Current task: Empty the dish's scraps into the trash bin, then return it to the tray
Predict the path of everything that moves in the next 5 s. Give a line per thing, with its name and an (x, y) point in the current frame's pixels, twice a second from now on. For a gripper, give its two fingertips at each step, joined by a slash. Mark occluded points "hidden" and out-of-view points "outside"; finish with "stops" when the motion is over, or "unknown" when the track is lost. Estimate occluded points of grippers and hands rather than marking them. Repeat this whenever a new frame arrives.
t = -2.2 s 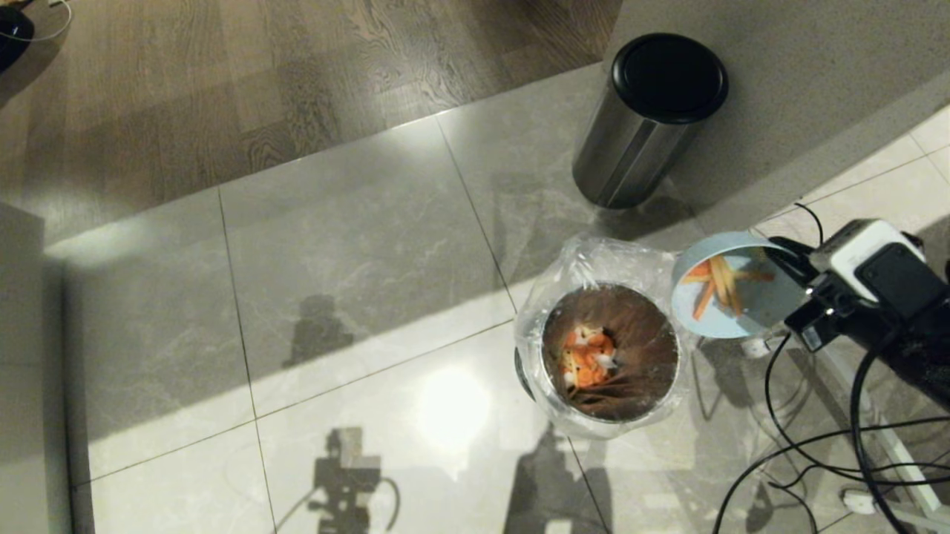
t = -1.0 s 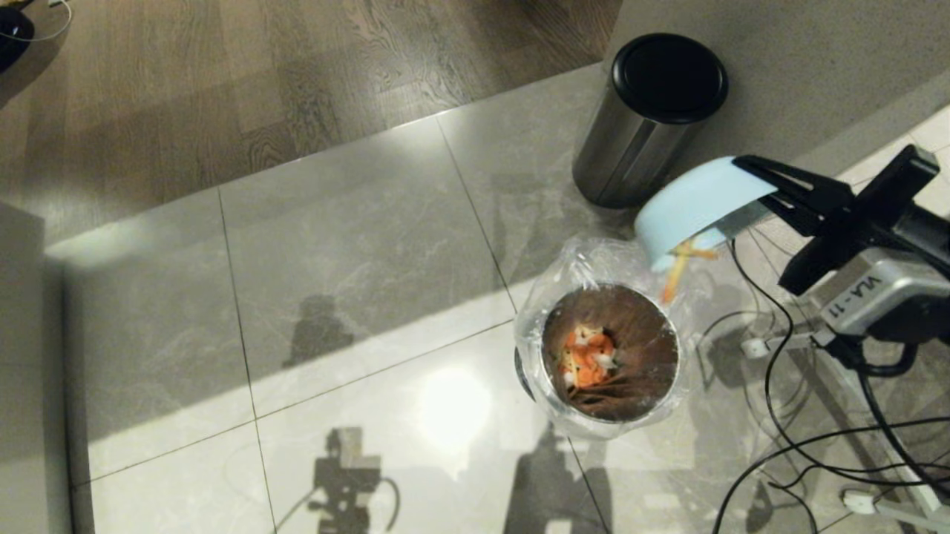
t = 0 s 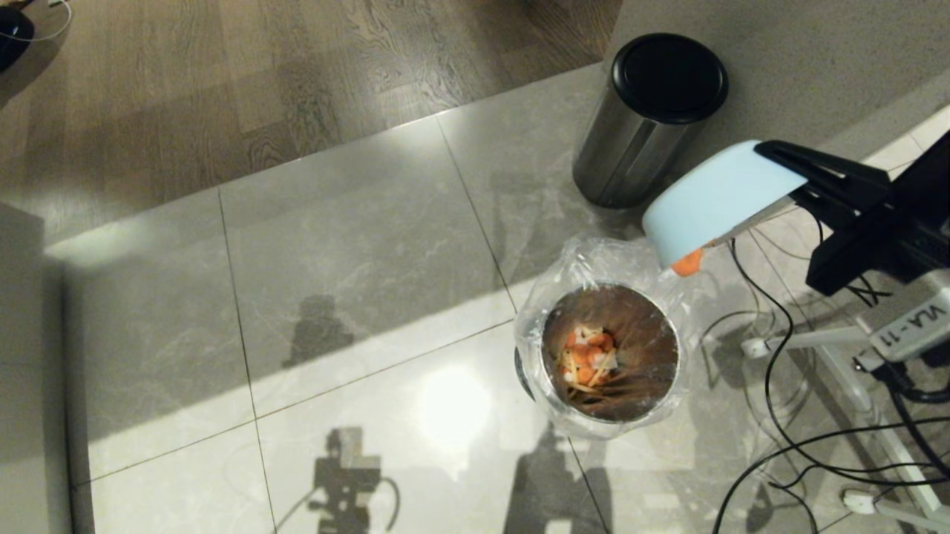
light blue bowl: (724, 203) (733, 202) (735, 204) (740, 200) (741, 202) (742, 212) (739, 277) (751, 386) (793, 491) (833, 531) (860, 533)
orange vegetable scraps: (690, 257) (693, 273) (620, 334) (591, 359) stops
robot's right gripper: (754, 151)/(758, 146) (766, 146)/(771, 140) (769, 146)/(774, 140) (774, 141)/(779, 134) (777, 138)/(783, 132) (778, 148)/(783, 142) (765, 222)/(768, 218) (769, 338)/(772, 336) (816, 460)/(819, 458) outside outside

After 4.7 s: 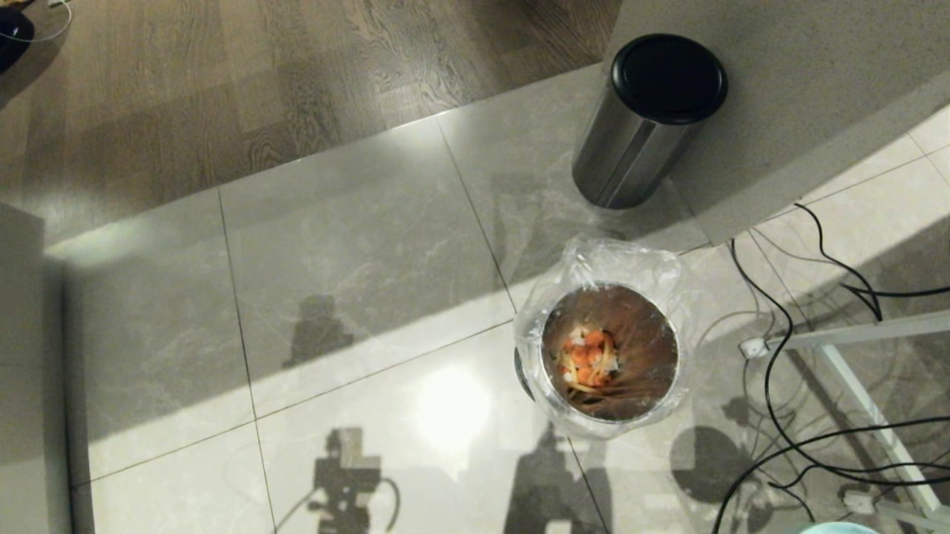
light blue bowl: (846, 533) (873, 533) (914, 533) (929, 533) stops
orange vegetable scraps: (591, 359) (591, 359) (591, 359) (591, 359) (591, 359) (591, 359) (591, 359) (591, 359) (590, 363) (586, 375) (582, 391)

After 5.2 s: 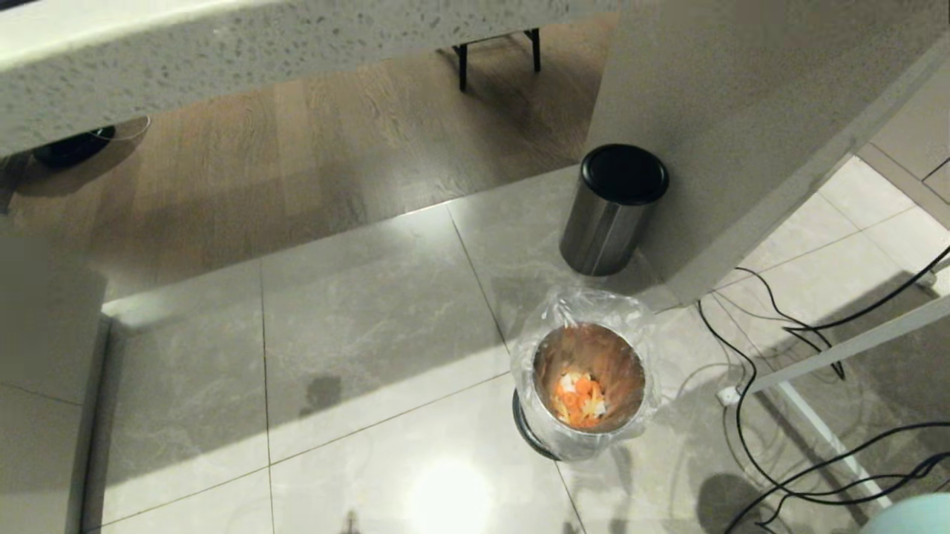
orange vegetable scraps: (580, 398) (578, 416) (574, 432) (573, 444) stops

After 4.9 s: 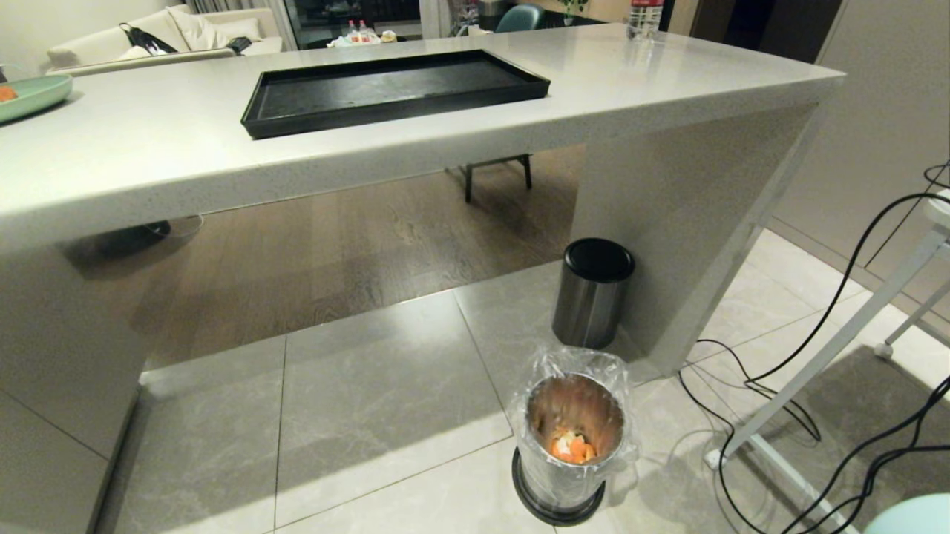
orange vegetable scraps: (573, 446) (573, 446) (586, 451) (649, 477) (712, 505) (716, 509) (718, 513) hidden hidden hidden hidden

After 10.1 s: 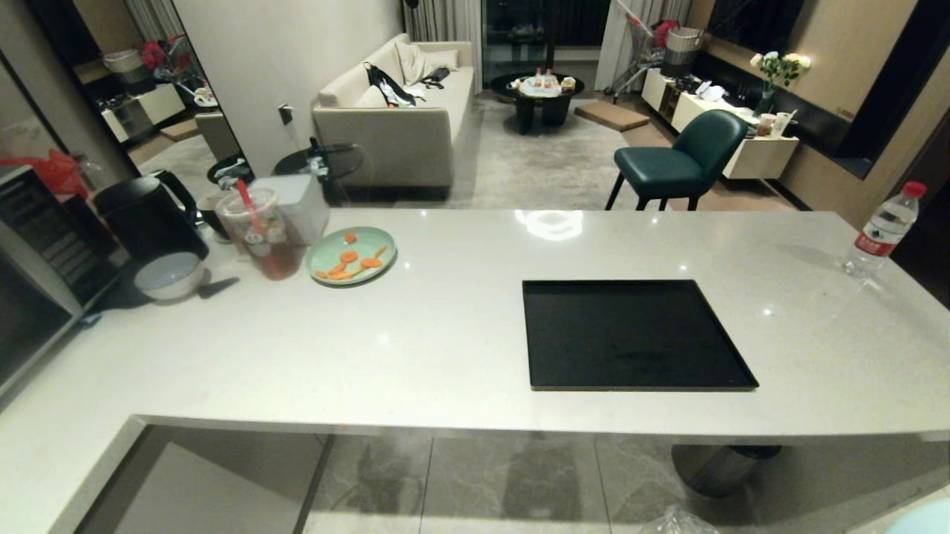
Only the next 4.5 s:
light blue bowl: (949, 533) (925, 483) (844, 386) (760, 302) (686, 288) (650, 305) (636, 309) (634, 316) (626, 323) (618, 330)
robot's right gripper: outside outside (891, 340)/(895, 341) (788, 328)/(791, 330) (718, 306)/(720, 308) (677, 333)/(679, 335) (662, 332)/(664, 334) (657, 341)/(659, 343) (650, 348)/(652, 350) (640, 356)/(642, 358)

